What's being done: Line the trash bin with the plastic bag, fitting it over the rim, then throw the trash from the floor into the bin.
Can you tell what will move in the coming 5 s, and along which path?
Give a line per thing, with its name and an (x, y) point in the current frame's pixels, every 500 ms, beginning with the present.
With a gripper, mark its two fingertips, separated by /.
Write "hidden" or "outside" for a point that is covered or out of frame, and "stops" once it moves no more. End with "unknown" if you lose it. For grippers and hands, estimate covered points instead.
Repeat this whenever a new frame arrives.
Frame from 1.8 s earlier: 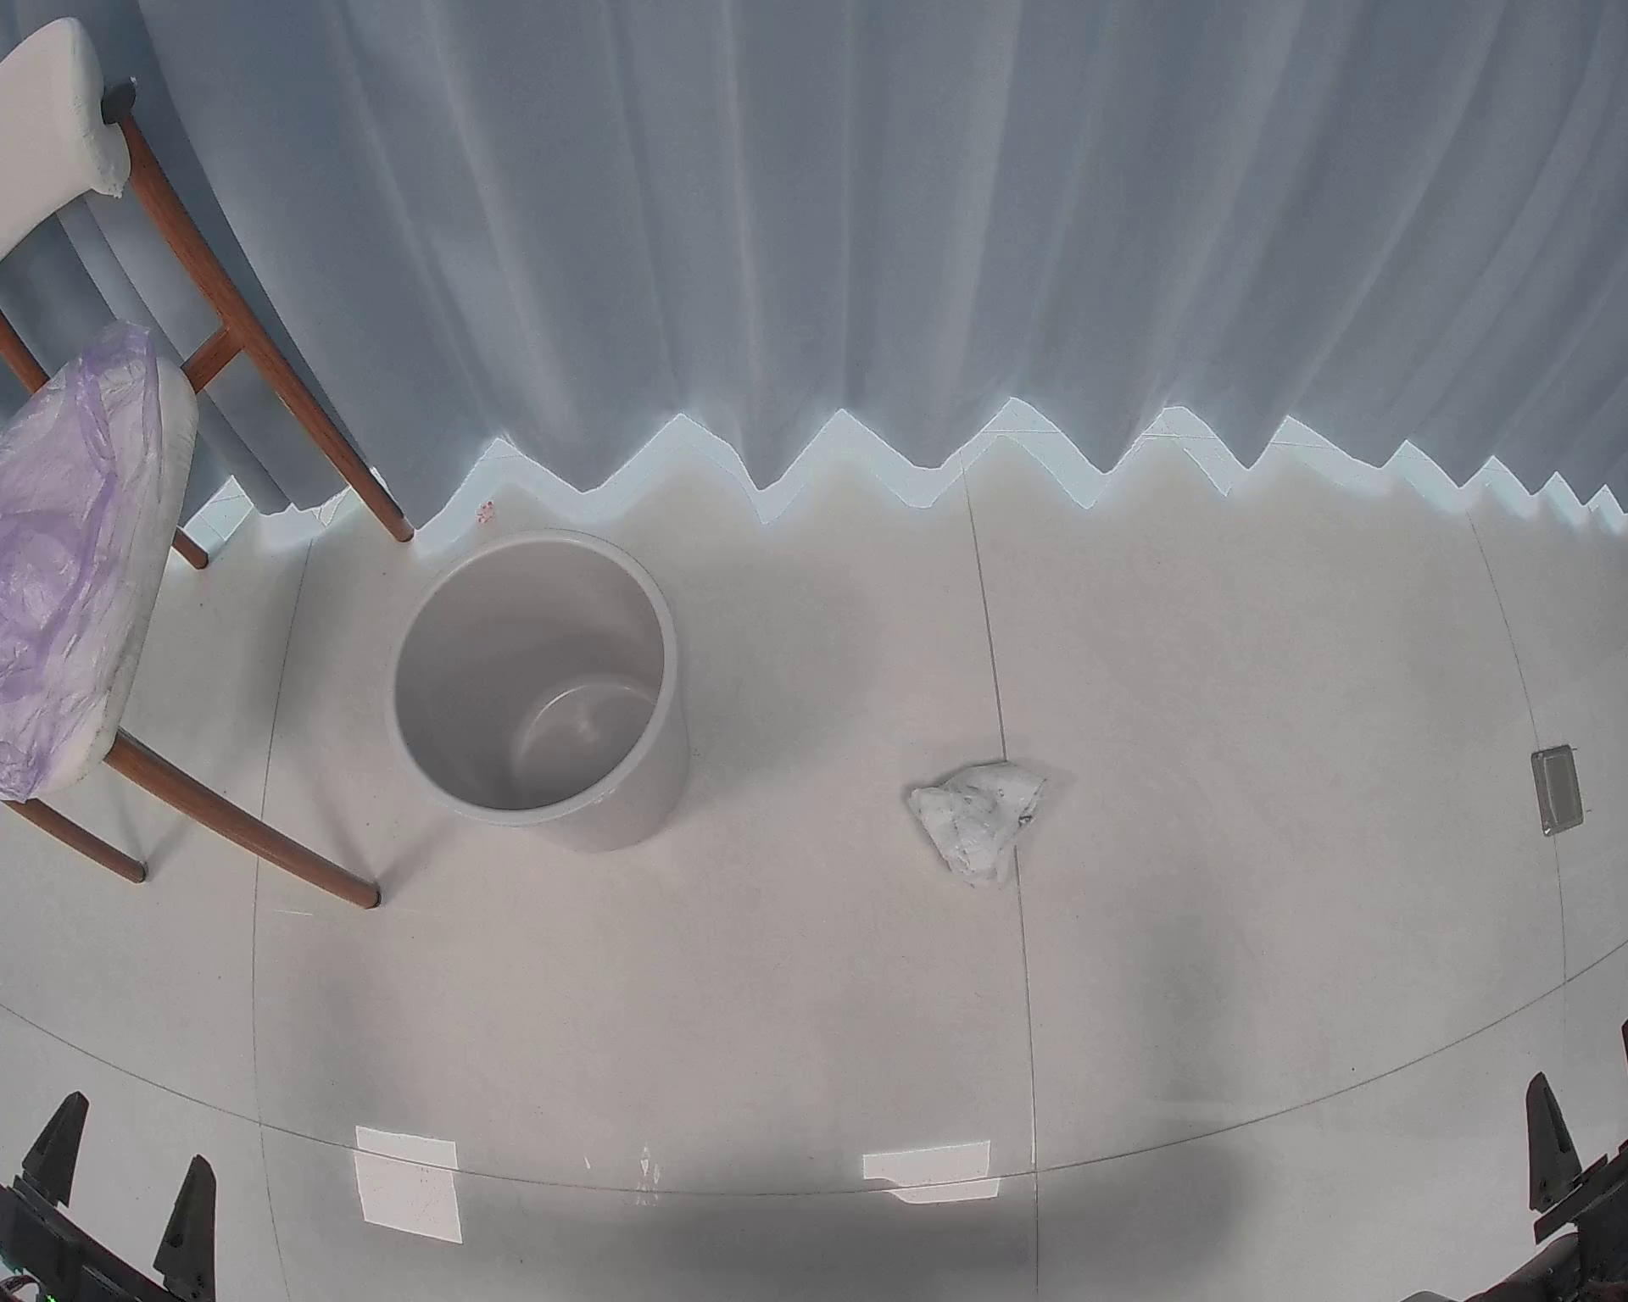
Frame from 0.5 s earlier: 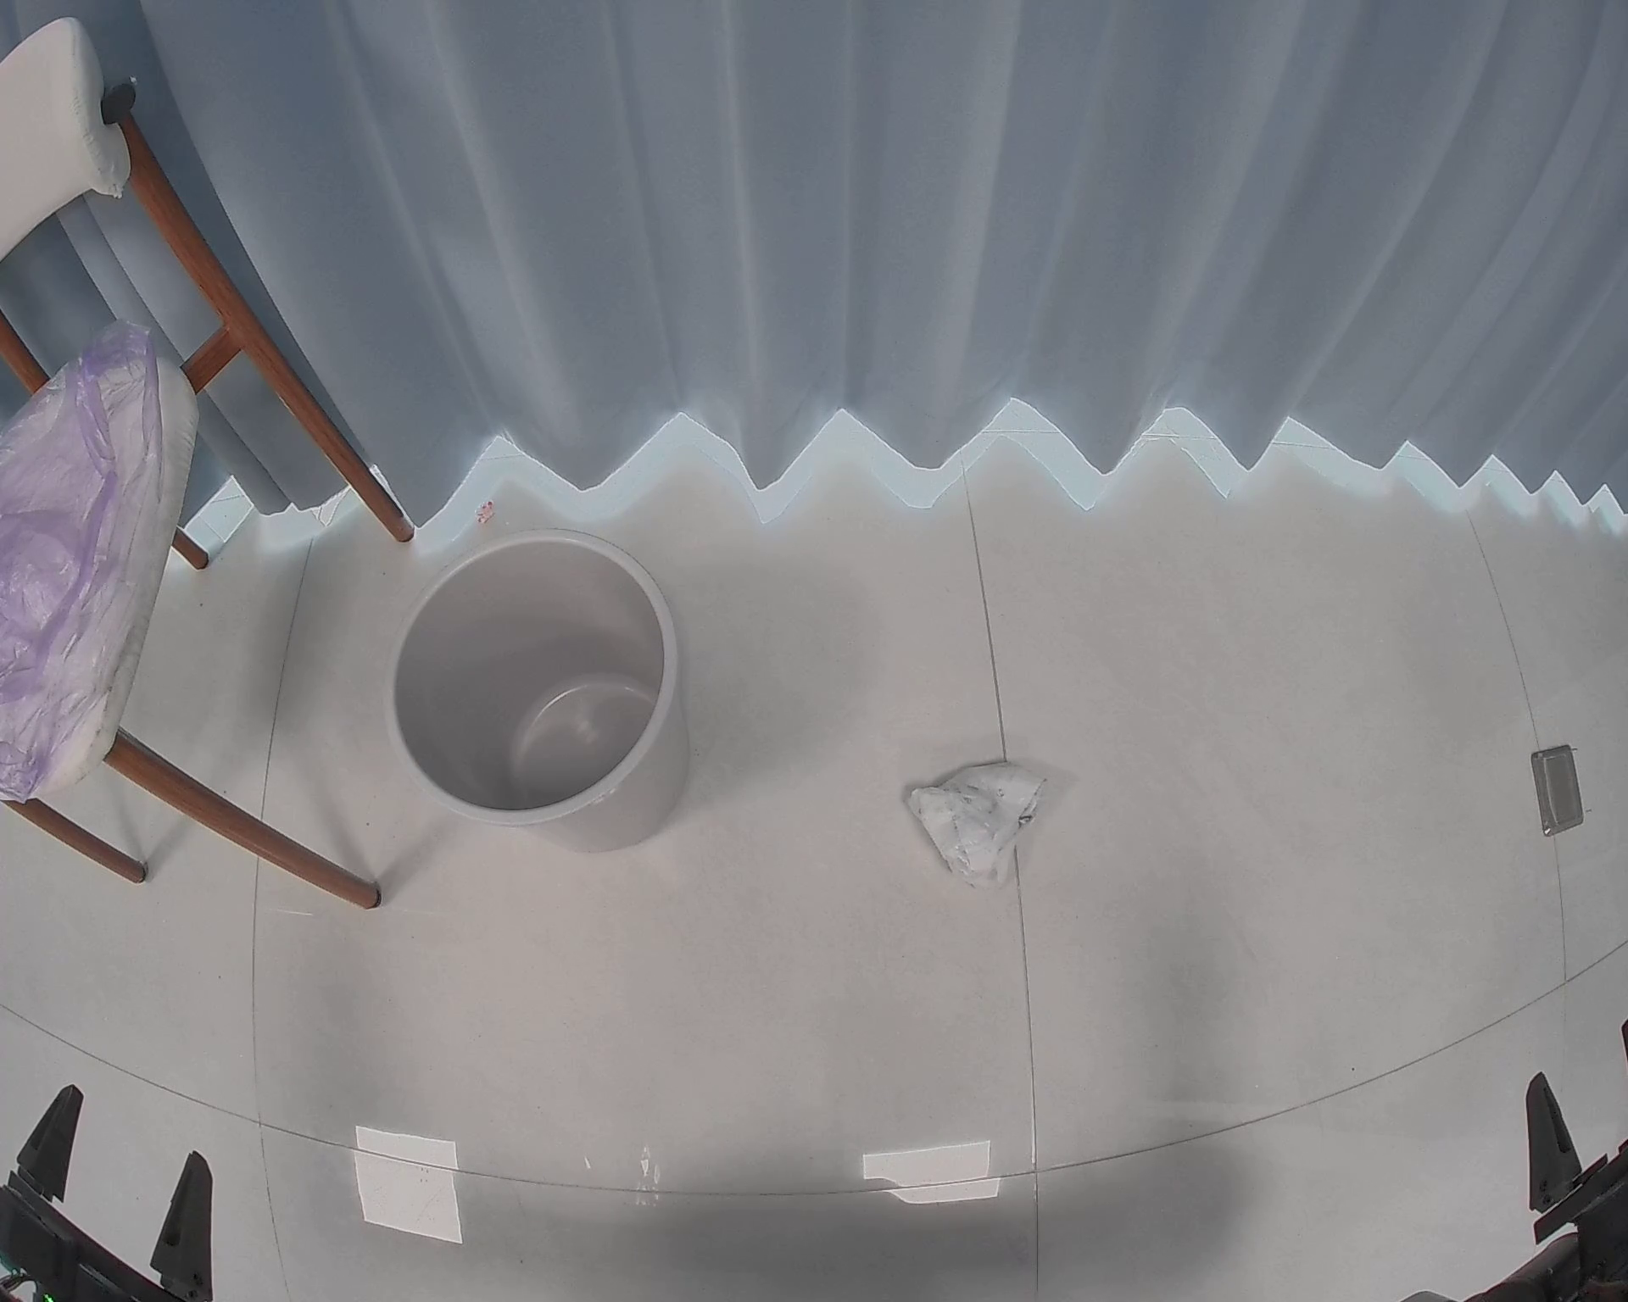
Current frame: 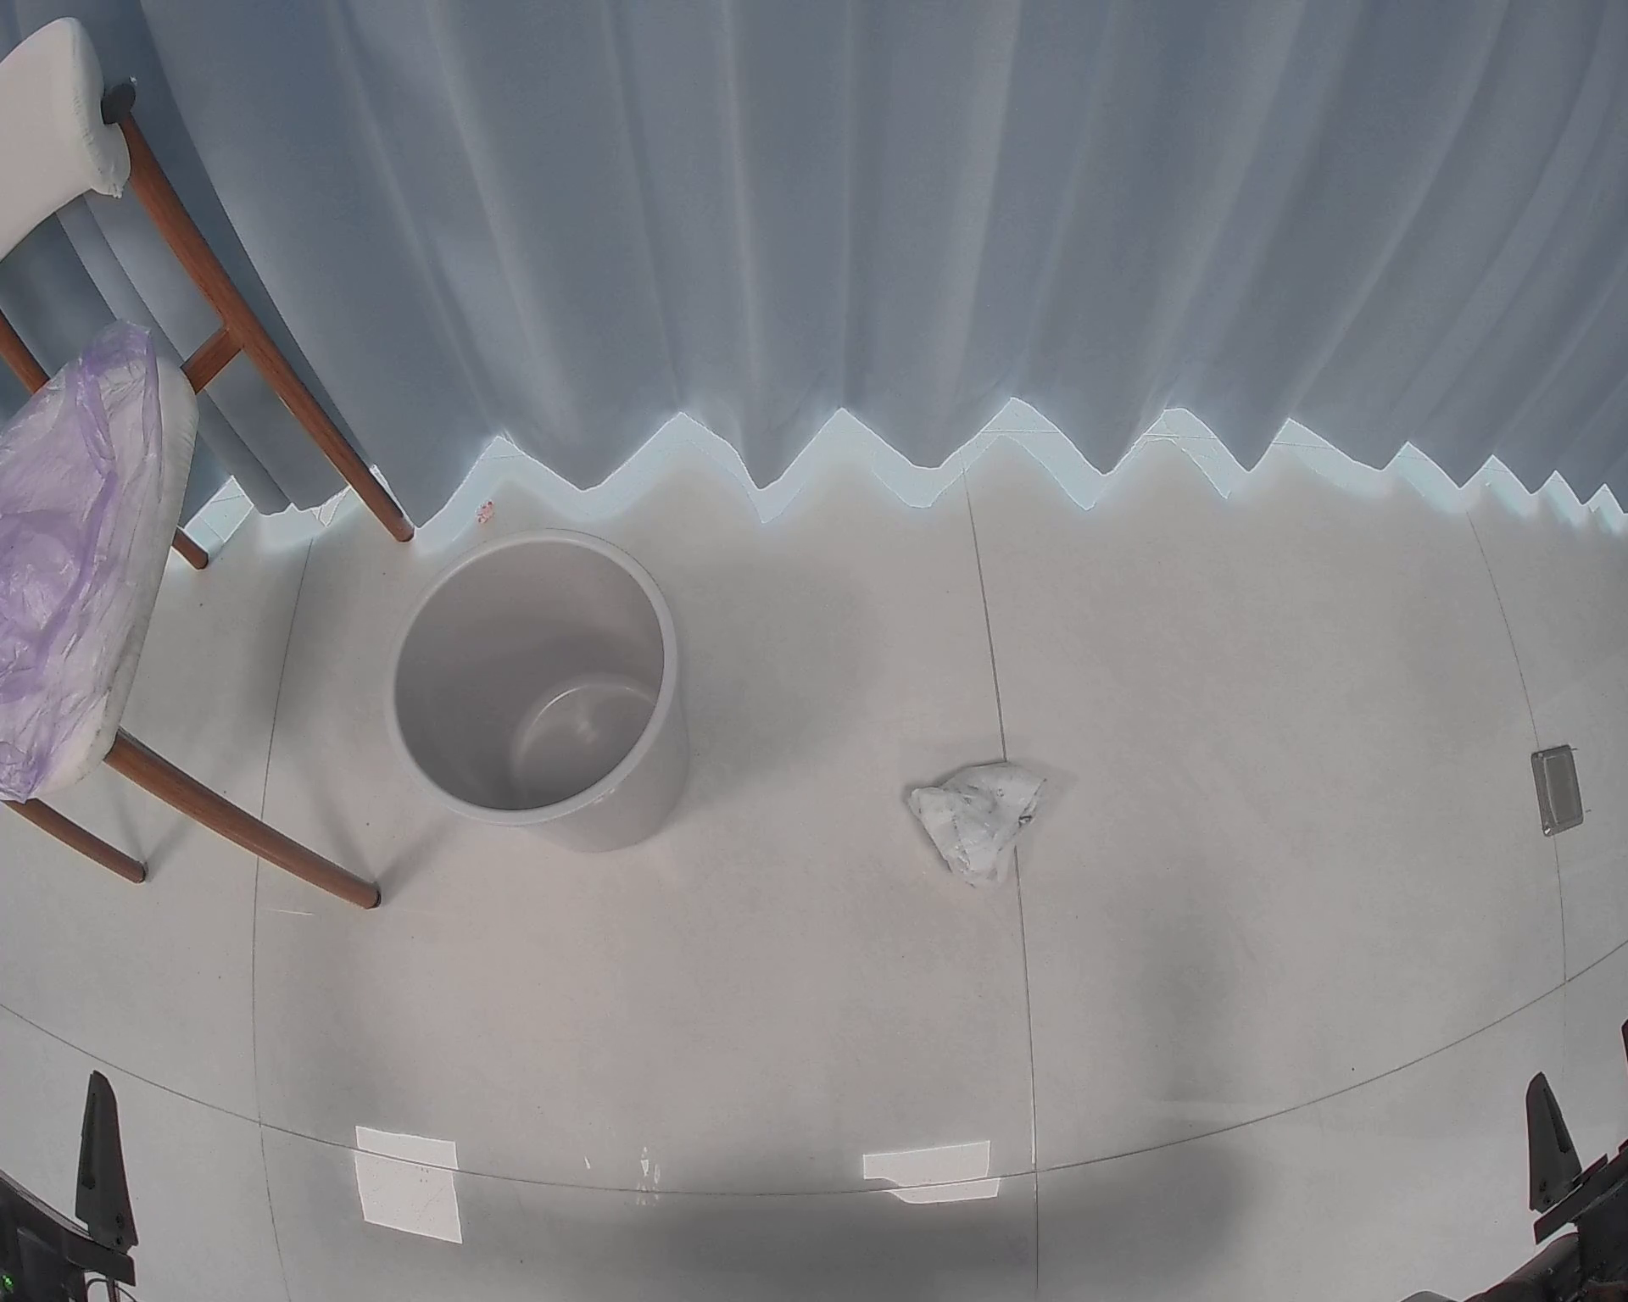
robot's left gripper: outside/(99, 1080) outside/(63, 1053) outside/(19, 1022) outside outside outside outside outside outside outside/(25, 796) outside/(82, 785)

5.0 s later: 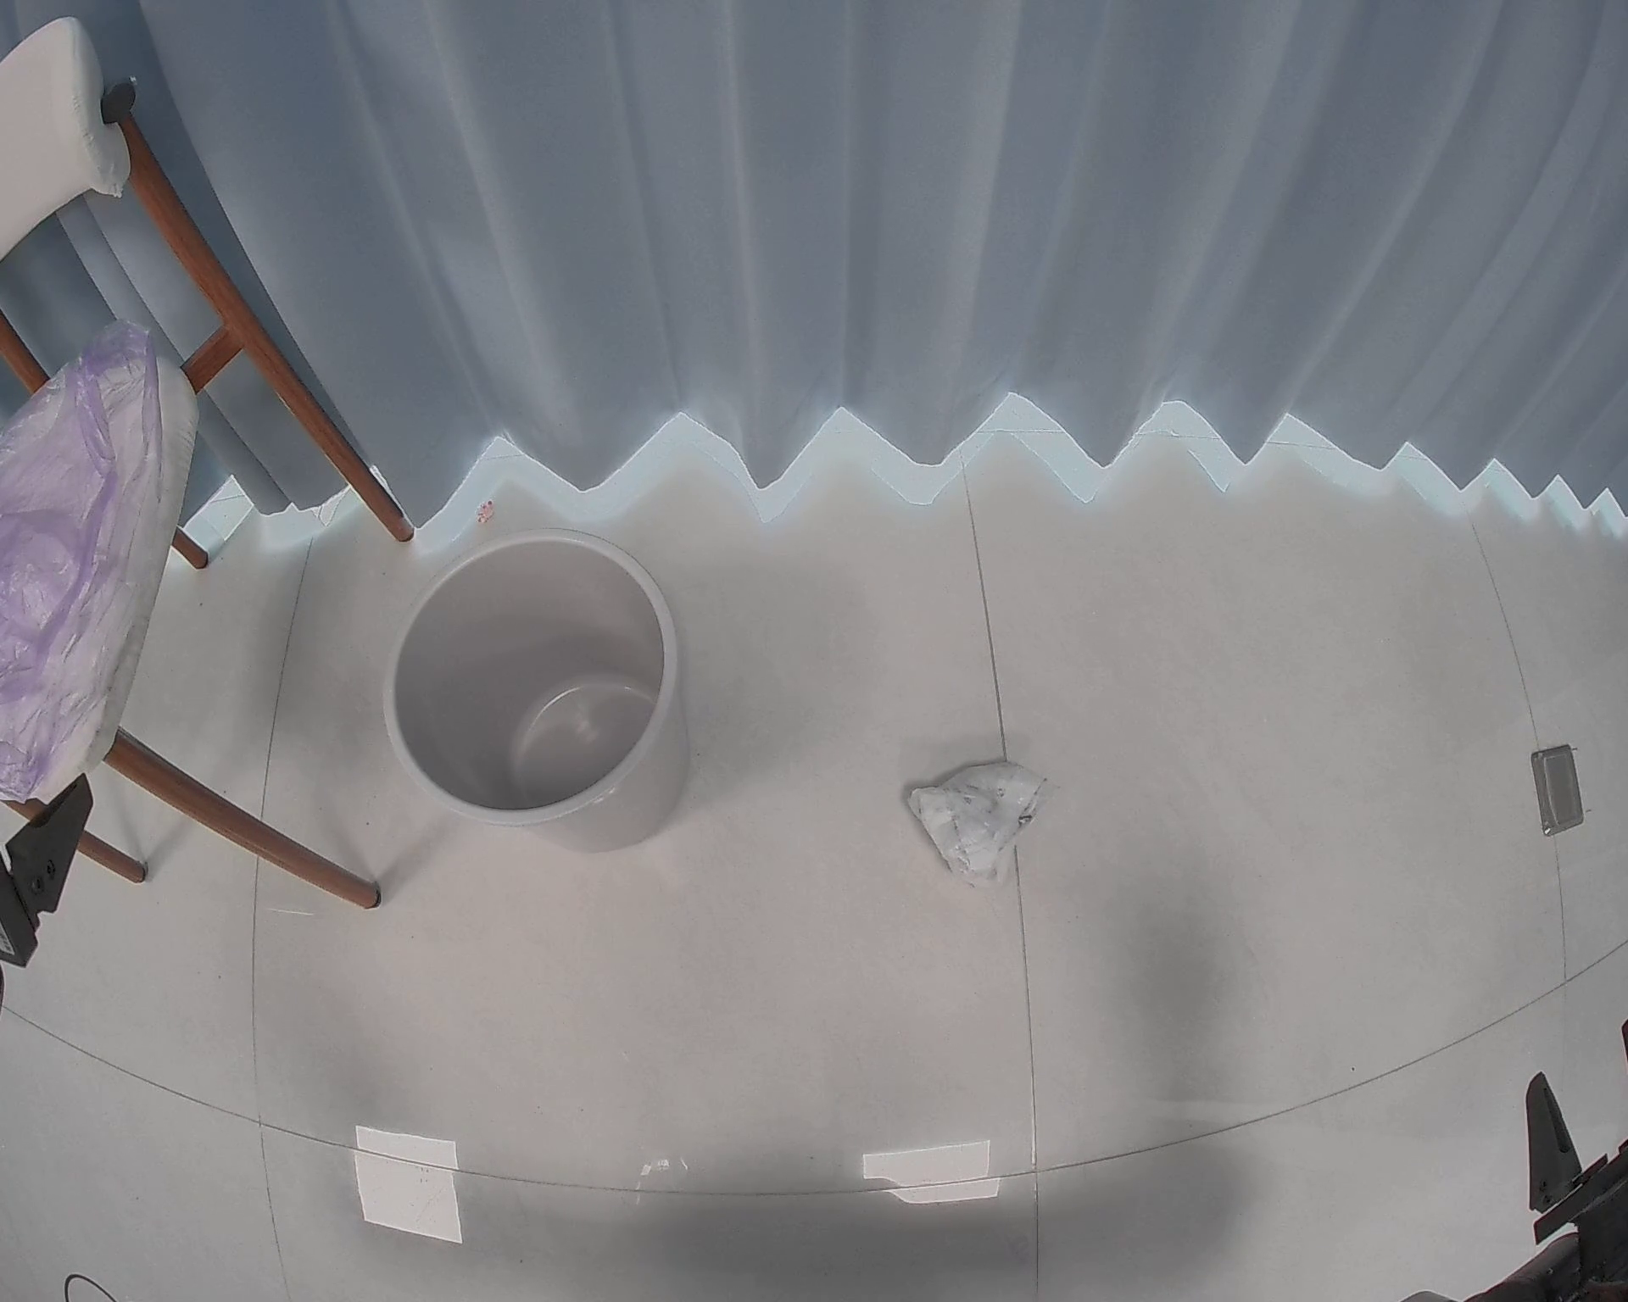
robot's left gripper: outside/(82, 785) (3, 699)/(118, 701) (37, 706)/(154, 708) (64, 674)/(180, 667) (75, 682)/(189, 673) (78, 658)/(189, 643) (102, 657)/(210, 647) (107, 674)/(215, 680) (132, 613)/(242, 634) (115, 562)/(230, 585) (22, 544)/(132, 540)

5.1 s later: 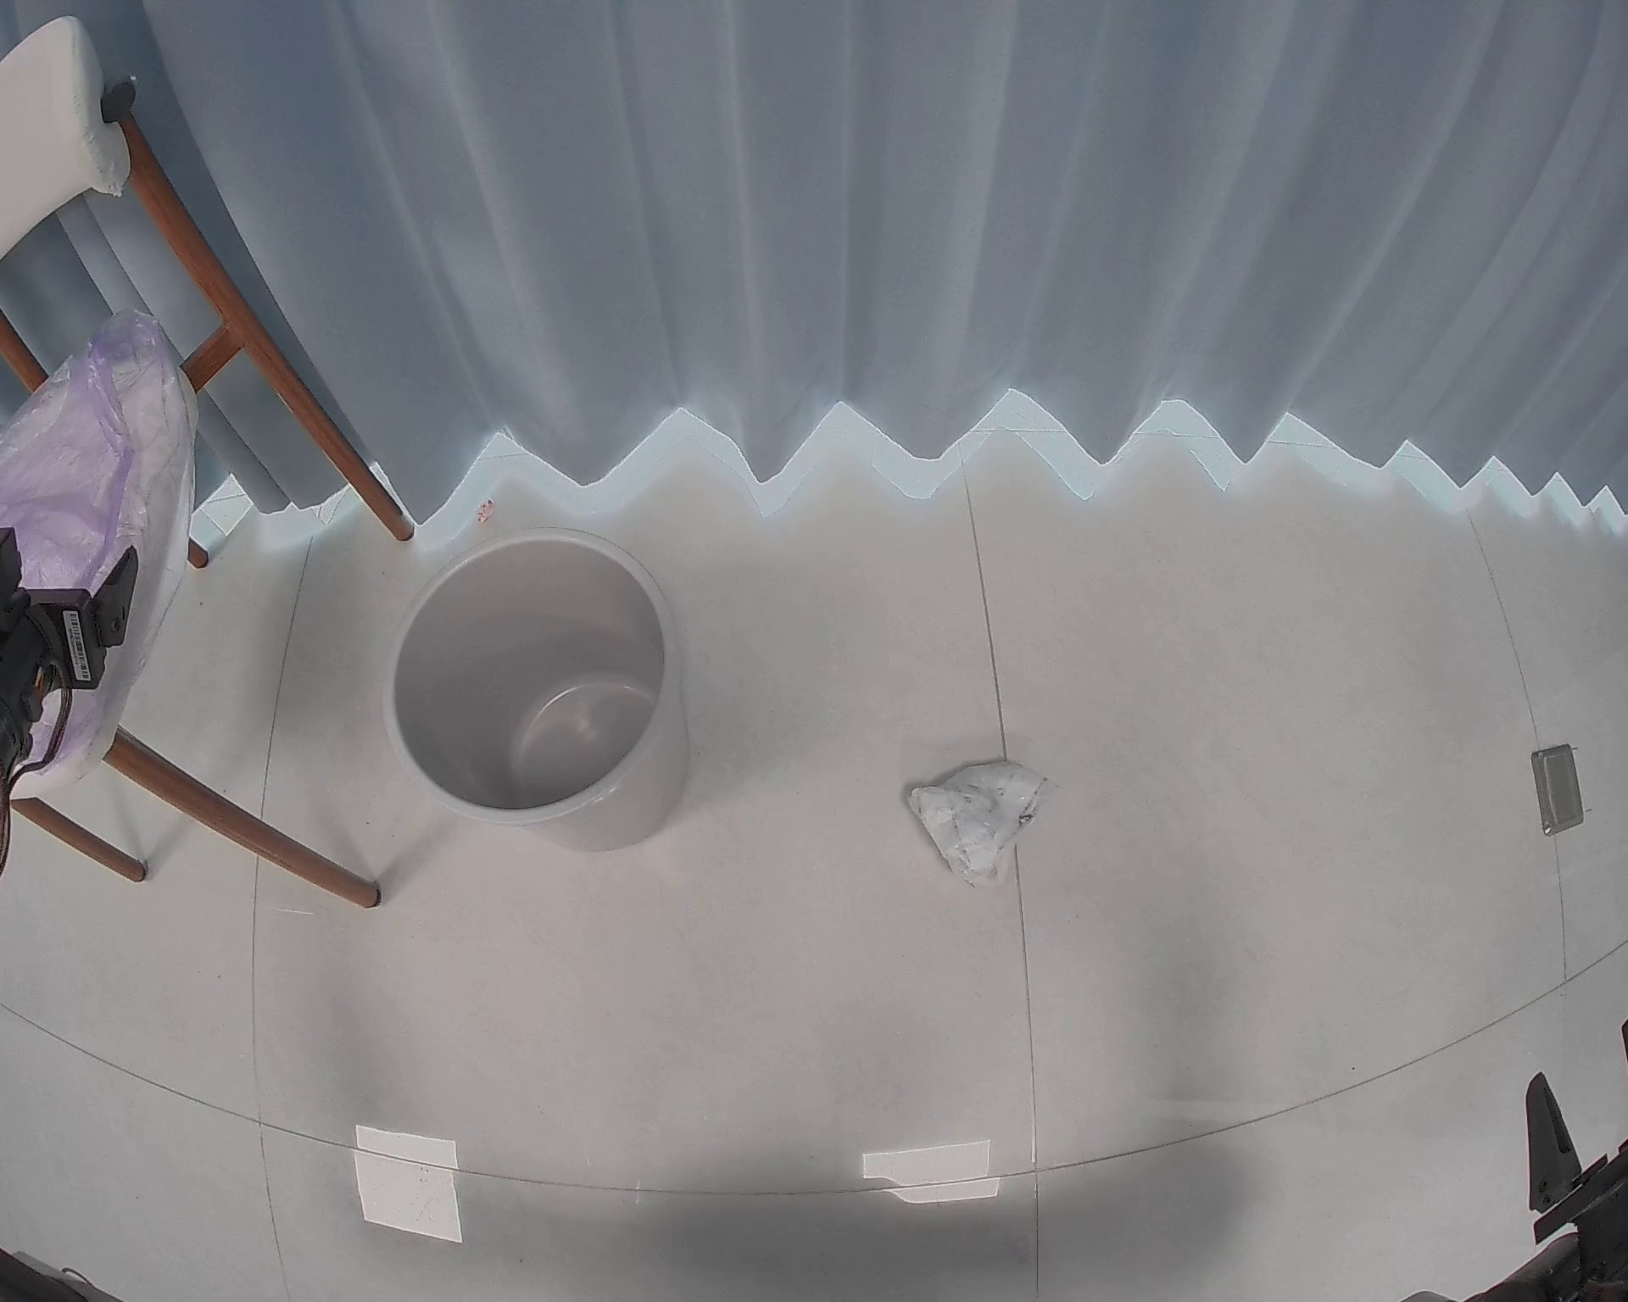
purple plastic bag: (74, 531) (74, 531) (74, 531) (75, 530) (80, 521) (92, 495) (117, 466) (151, 450) (184, 431) (217, 415) (289, 400)
robot's left gripper: (17, 562)/(126, 558) (45, 602)/(150, 609) (55, 598)/(159, 617) (75, 613)/(156, 630) (102, 607)/(118, 610) (119, 556)/(129, 555) (171, 508)/(178, 507) (240, 485)/(247, 484) (269, 441)/(276, 440) (296, 408)/(303, 407) (357, 394)/(364, 392)

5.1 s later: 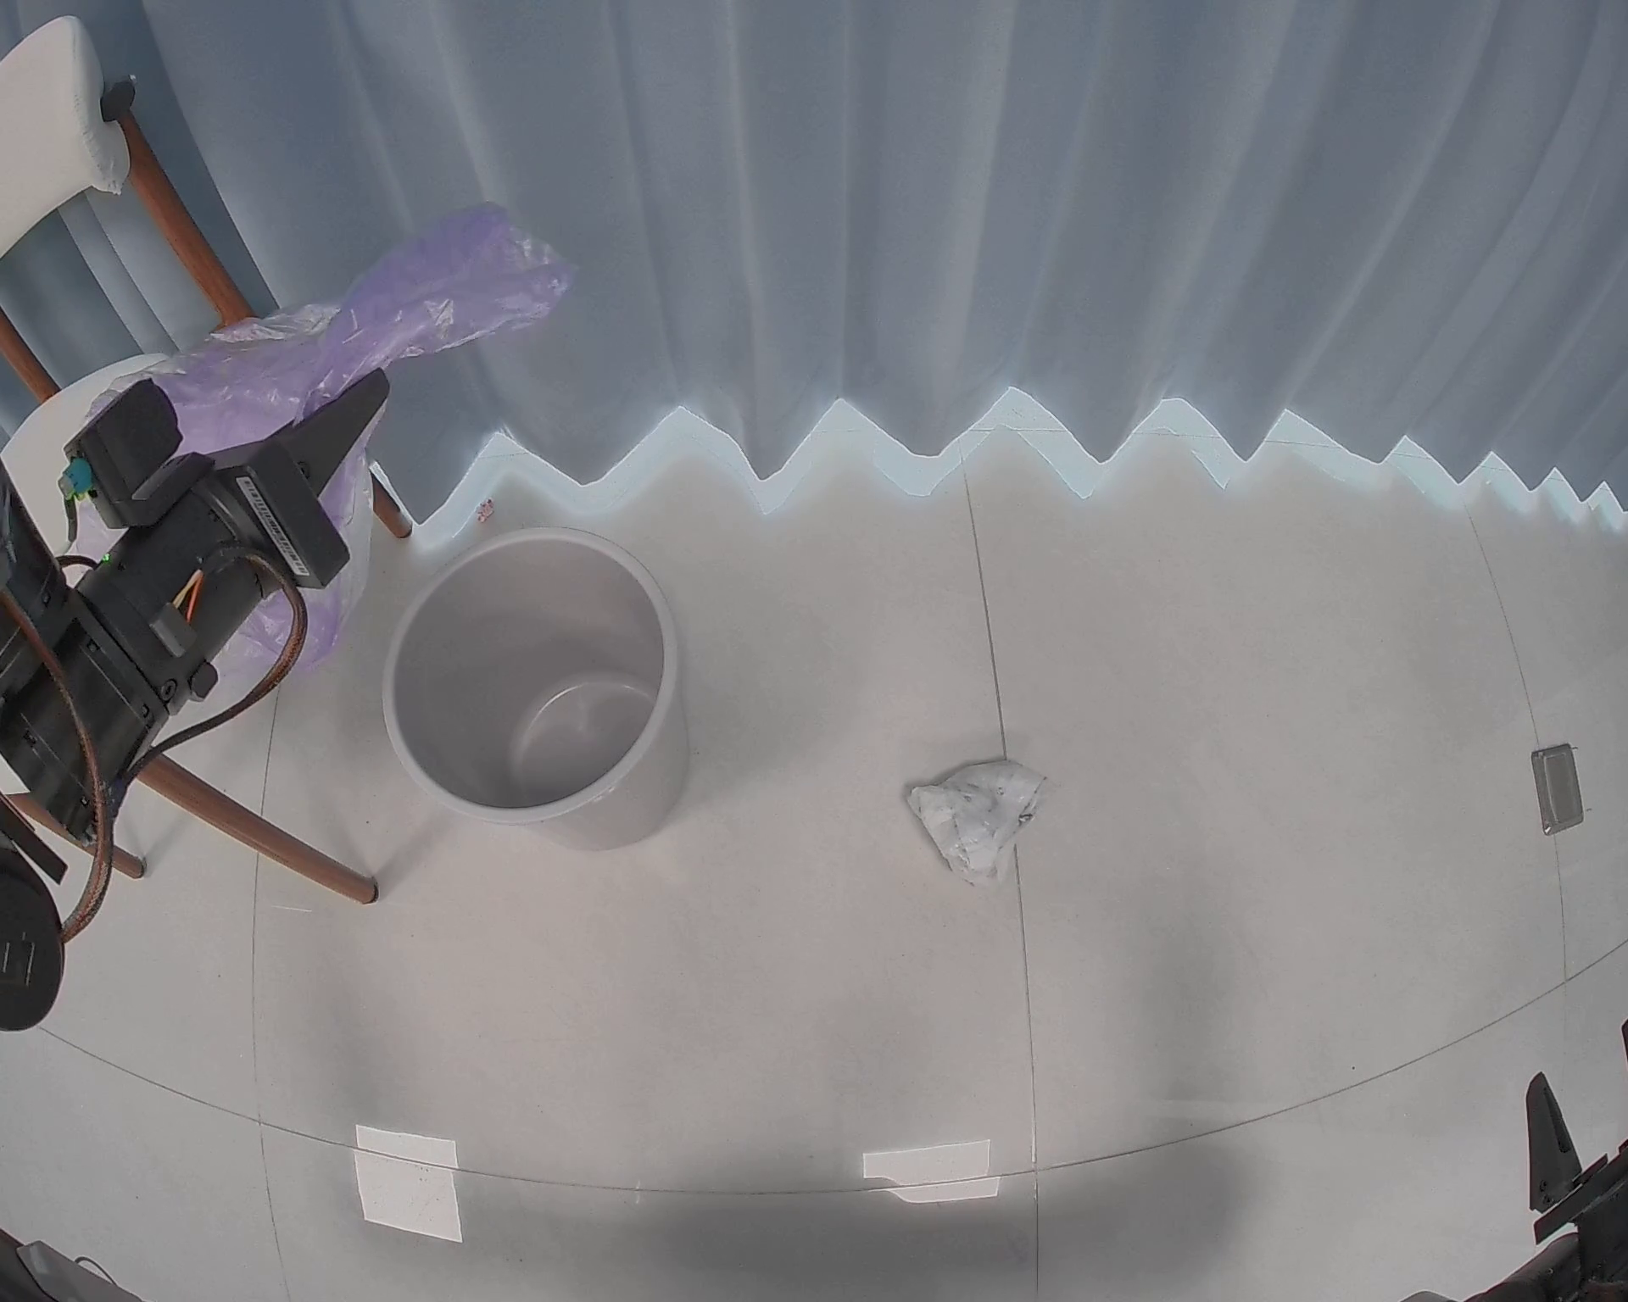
purple plastic bag: (305, 397) (412, 361) (455, 406) (498, 451) (512, 484) (492, 496) (493, 522) (496, 561) (496, 577) (547, 544) (554, 587)
robot's left gripper: (369, 383)/(376, 381) (368, 361)/(376, 358) (365, 380)/(372, 379) (356, 360)/(363, 358) (348, 382)/(355, 380) (327, 392)/(333, 391) (330, 434)/(337, 433) (313, 418)/(320, 417) (319, 430)/(325, 428) (351, 401)/(357, 399) (388, 471)/(395, 471)

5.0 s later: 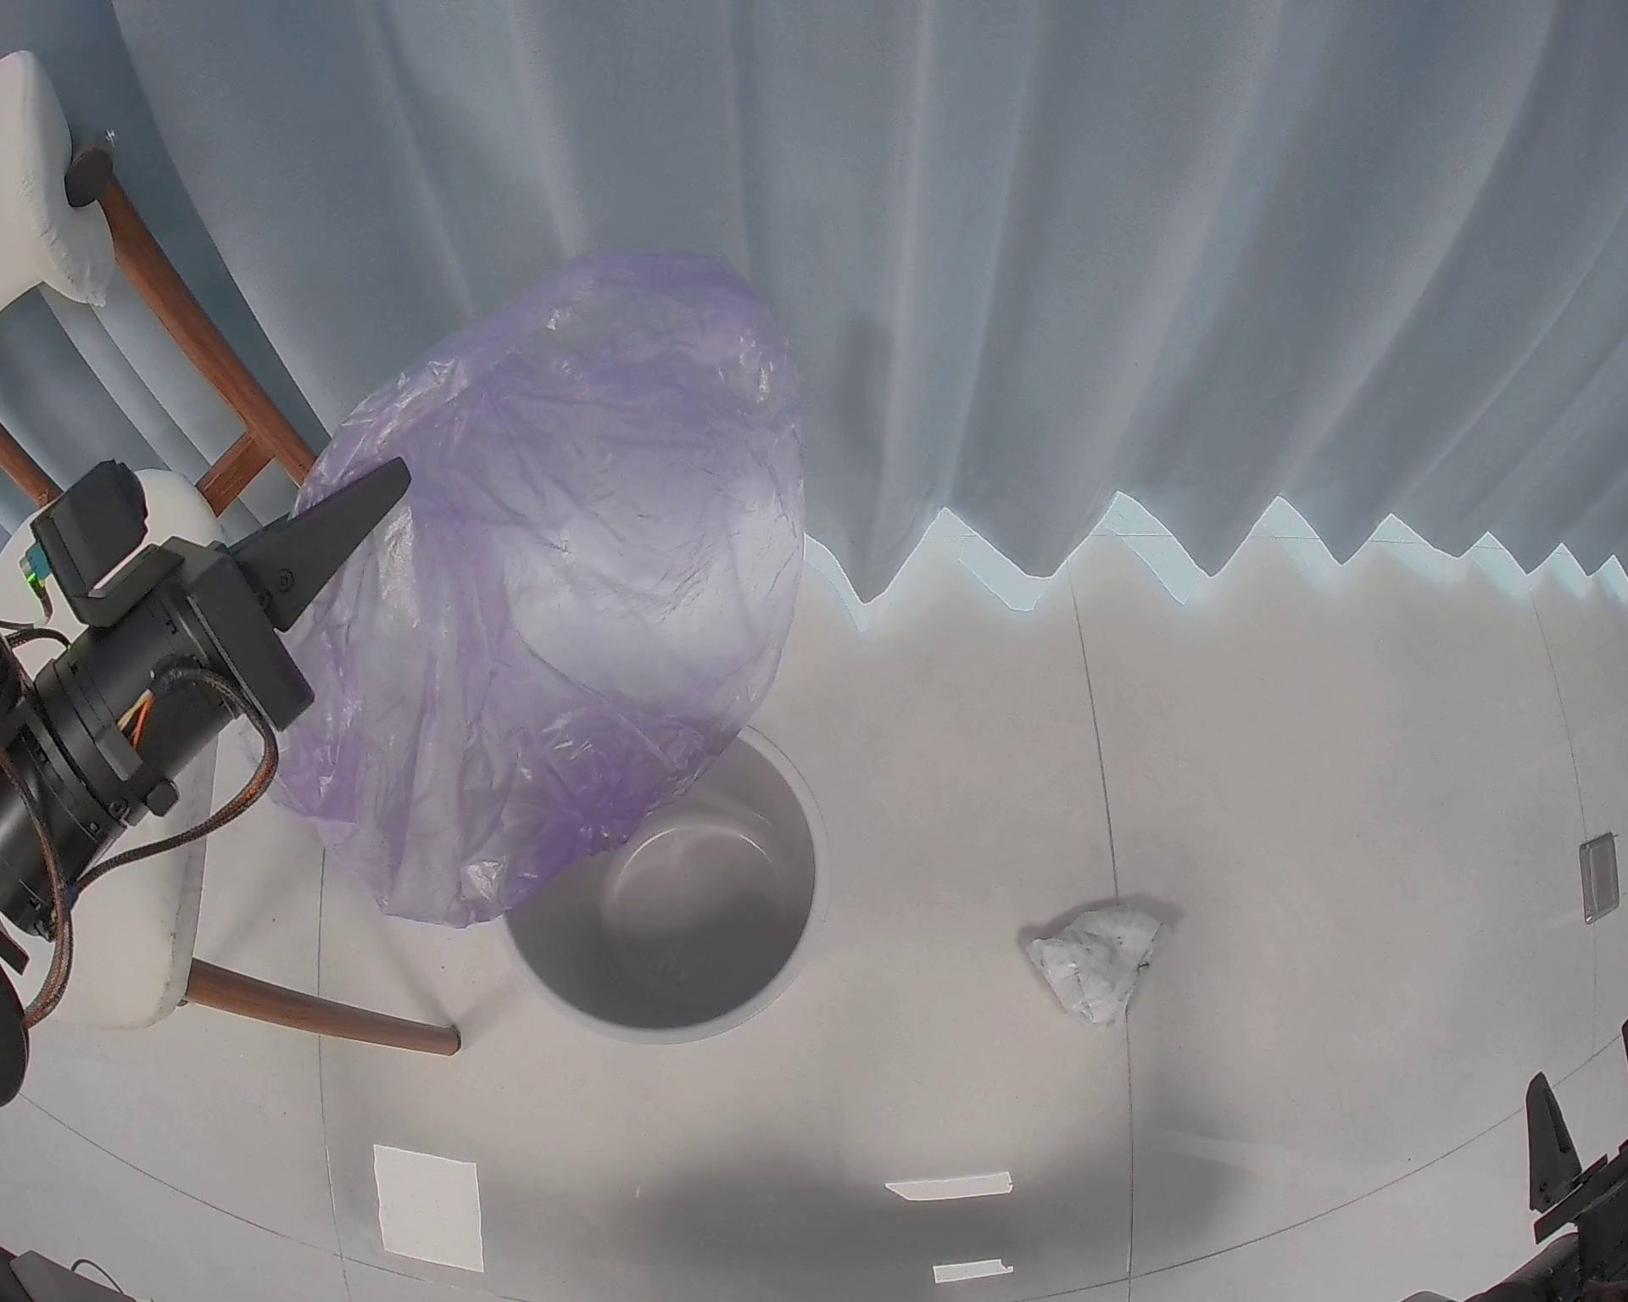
purple plastic bag: (554, 587) (564, 633) (558, 706) (534, 768) (561, 786) (592, 775) (620, 716) (644, 741) (641, 779) (636, 759) (626, 753)
robot's left gripper: (388, 471)/(395, 471) (418, 501)/(424, 501) (424, 764)/(431, 770) (377, 958)/(383, 967) (330, 915)/(337, 924) (366, 881)/(374, 888) (422, 673)/(430, 676) (495, 759)/(503, 762) (491, 930)/(498, 935) (462, 856)/(471, 861) (428, 827)/(436, 832)

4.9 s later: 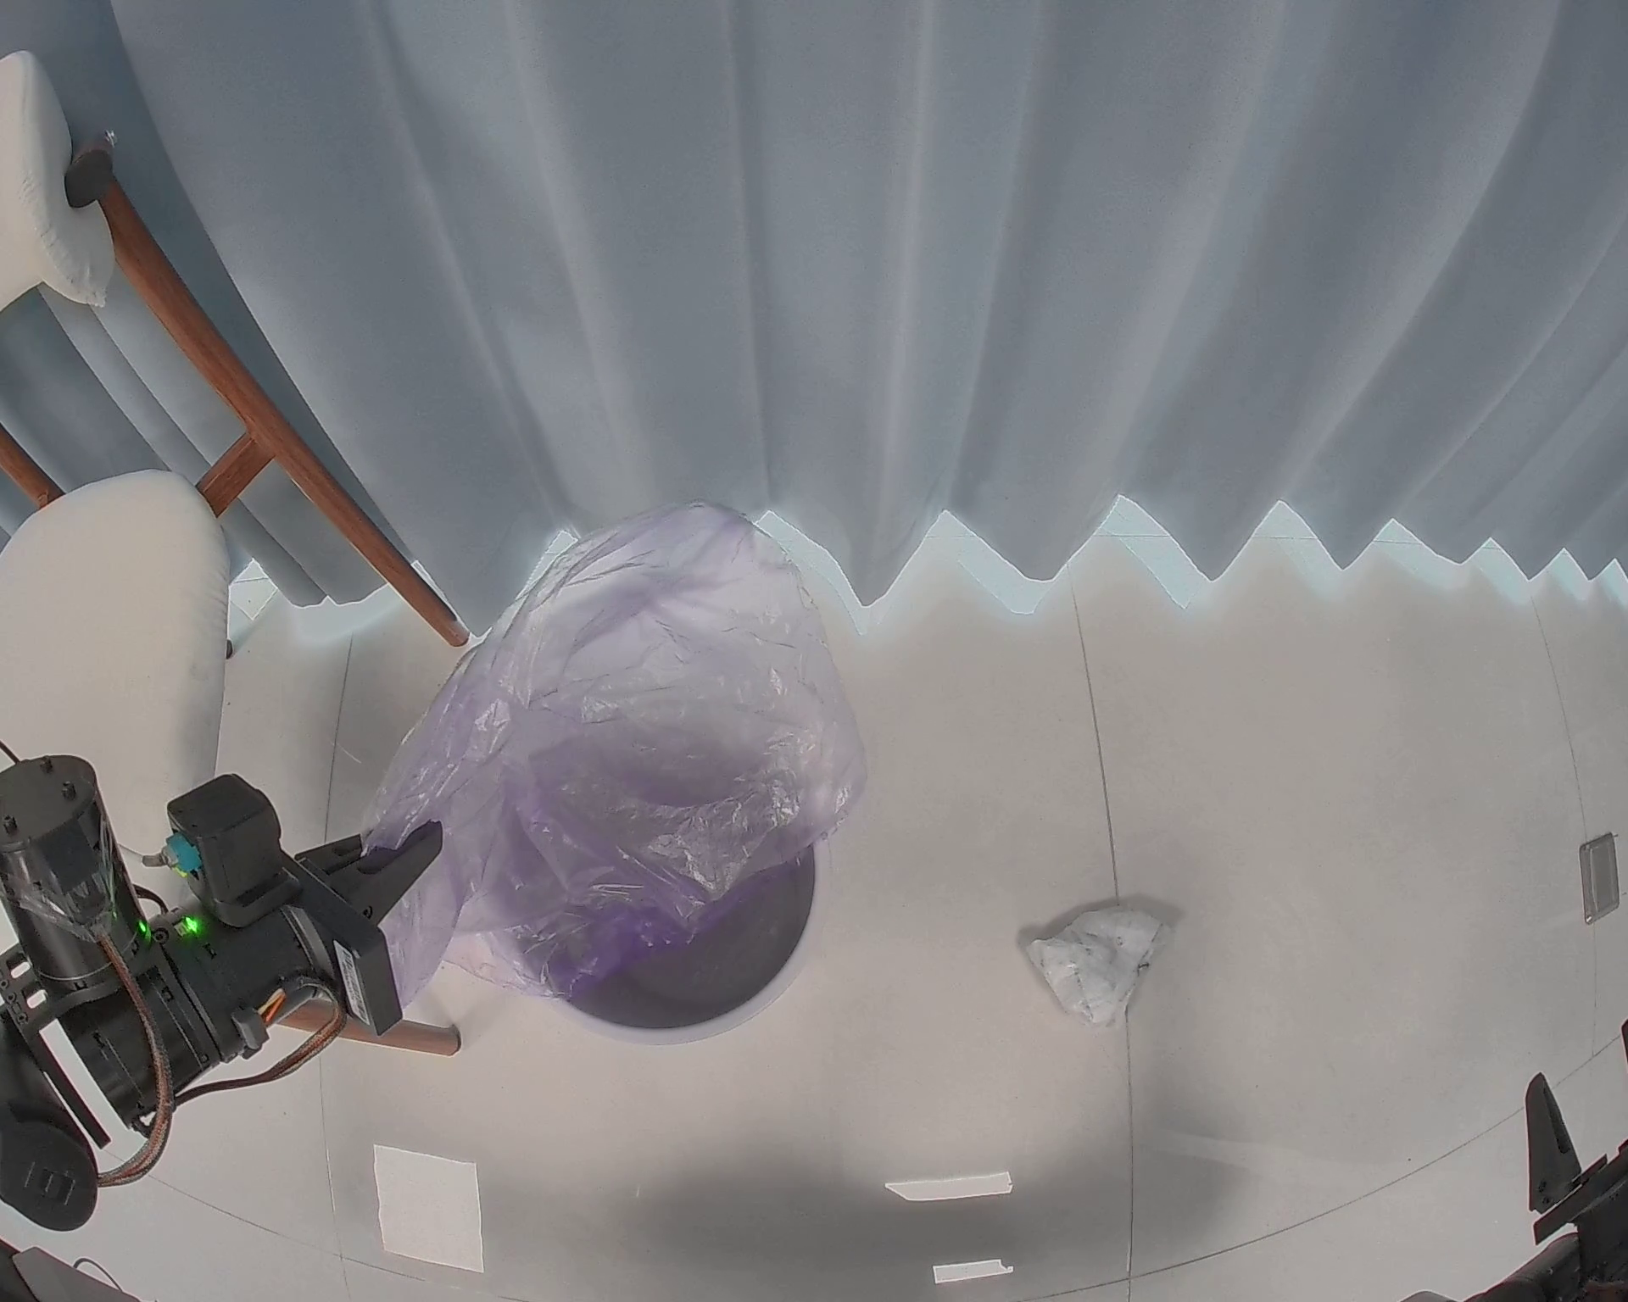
robot's right gripper: (1540, 1082)/(1625, 1032) (1536, 1086)/(1624, 1027) (1583, 1042)/outside (1551, 1054)/(1600, 1015) (1509, 1053)/(1538, 1034) (1470, 1000)/(1502, 997) (1389, 1005)/(1432, 1003) (1319, 992)/(1373, 990) (1254, 947)/(1320, 949) (1210, 884)/(1285, 886) (1192, 792)/(1275, 806)

